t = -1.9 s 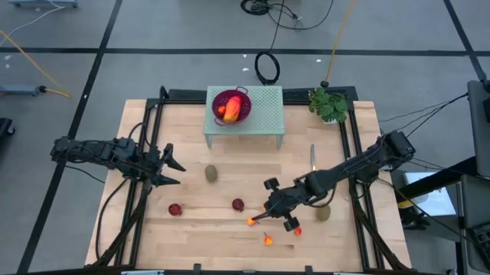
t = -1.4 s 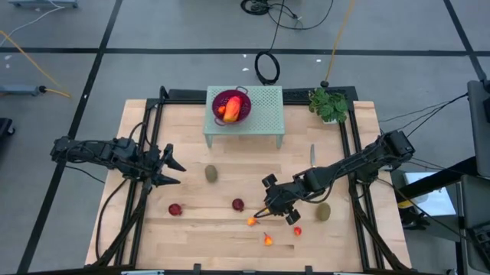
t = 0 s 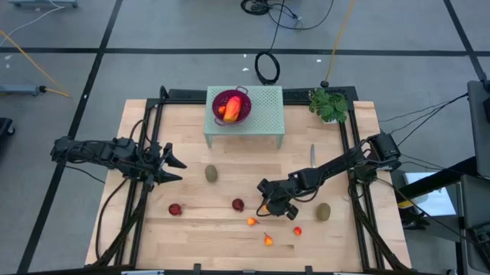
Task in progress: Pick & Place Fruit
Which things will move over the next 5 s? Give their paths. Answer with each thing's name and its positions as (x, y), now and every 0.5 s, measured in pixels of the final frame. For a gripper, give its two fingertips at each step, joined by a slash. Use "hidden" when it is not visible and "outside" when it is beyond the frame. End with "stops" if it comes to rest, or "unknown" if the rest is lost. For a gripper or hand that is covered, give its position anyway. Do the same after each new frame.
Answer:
small yellow-orange pear: (266, 208) (266, 208) (266, 208) hidden hidden hidden (232, 110) (238, 99) (240, 98) (239, 103) (240, 104)
robot's left gripper: (187, 168)/(182, 179) (187, 168)/(182, 179) (187, 168)/(182, 179) (187, 168)/(182, 179) (187, 168)/(182, 179) (187, 168)/(182, 179) (188, 162)/(184, 173) (188, 157)/(185, 169) stops
robot's right gripper: (268, 211)/(261, 204) (269, 212)/(262, 205) (268, 211)/(263, 206) (261, 203)/(257, 198) (244, 181)/(241, 174) (228, 149)/(228, 141) (230, 111)/(232, 104) (237, 103)/(239, 96) (237, 99)/(240, 92) (237, 109)/(237, 101) (239, 108)/(239, 100)

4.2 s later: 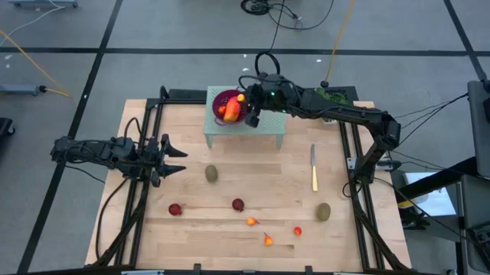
small yellow-orange pear: (240, 98) (238, 106) (240, 107) (242, 114) stops
robot's right gripper: (239, 101)/(241, 94) (237, 109)/(237, 102) (241, 113)/(240, 104) (237, 112)/(237, 103) (237, 131)/(237, 129) (237, 165)/(237, 165) (257, 201)/(257, 201) (290, 222)/(290, 222) (309, 229)/(309, 229) (308, 224)/(308, 223) (305, 234)/(297, 227)

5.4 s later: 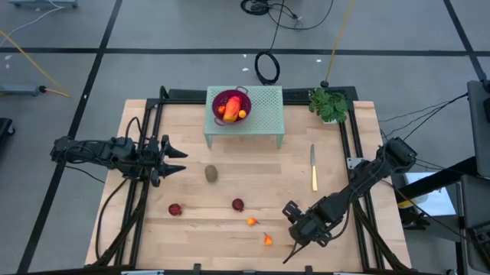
small red-orange fruit: hidden hidden hidden hidden hidden hidden hidden (248, 176) (233, 135) (242, 106) (247, 100)
robot's right gripper: (303, 234)/(293, 225) (302, 237)/(292, 229) (302, 237)/(292, 229) (300, 236)/(292, 230) (298, 235)/(293, 231) (296, 233)/(291, 228) (274, 219)/(270, 214) (247, 178)/(245, 172) (230, 136)/(232, 129) (240, 105)/(243, 98) (246, 102)/(248, 96)

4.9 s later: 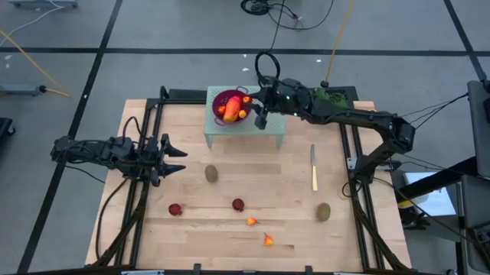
robot's right gripper: (245, 102)/(247, 96) (247, 104)/(249, 97) (240, 105)/(241, 99) (240, 107)/(242, 100) (242, 108)/(243, 102) (241, 109)/(243, 100) (241, 103)/(243, 95) (244, 121)/(244, 117) (240, 153)/(240, 150) (250, 184)/(249, 181) (270, 213)/(268, 210)

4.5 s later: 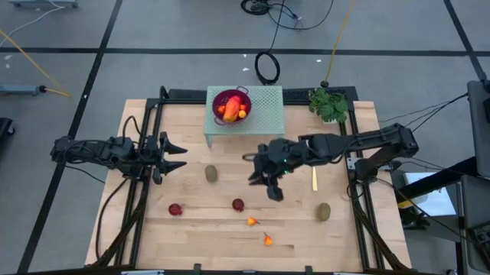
robot's right gripper: (250, 184)/(249, 181) (270, 213)/(268, 210) (278, 225)/(275, 223) (278, 240)/(275, 238) (273, 251)/(270, 249) (276, 253)/(267, 248) (274, 248)/(261, 242) (274, 241)/(262, 237) stops

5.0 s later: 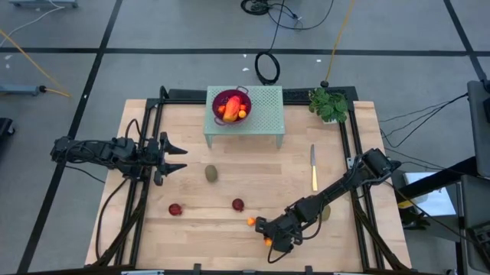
small yellow-orange pear: (269, 241) (269, 242) (266, 239) (259, 223) (249, 191) (241, 148) (235, 116) (232, 96) (225, 97) (224, 97) (233, 96)
robot's right gripper: (272, 242)/(264, 239) (271, 242)/(265, 240) (269, 239)/(264, 237) (259, 225)/(254, 221) (250, 197)/(248, 190) (237, 153)/(237, 145) (240, 108)/(242, 101) (228, 96)/(230, 89) (221, 97)/(222, 90) (223, 100)/(224, 94) (233, 100)/(235, 94)

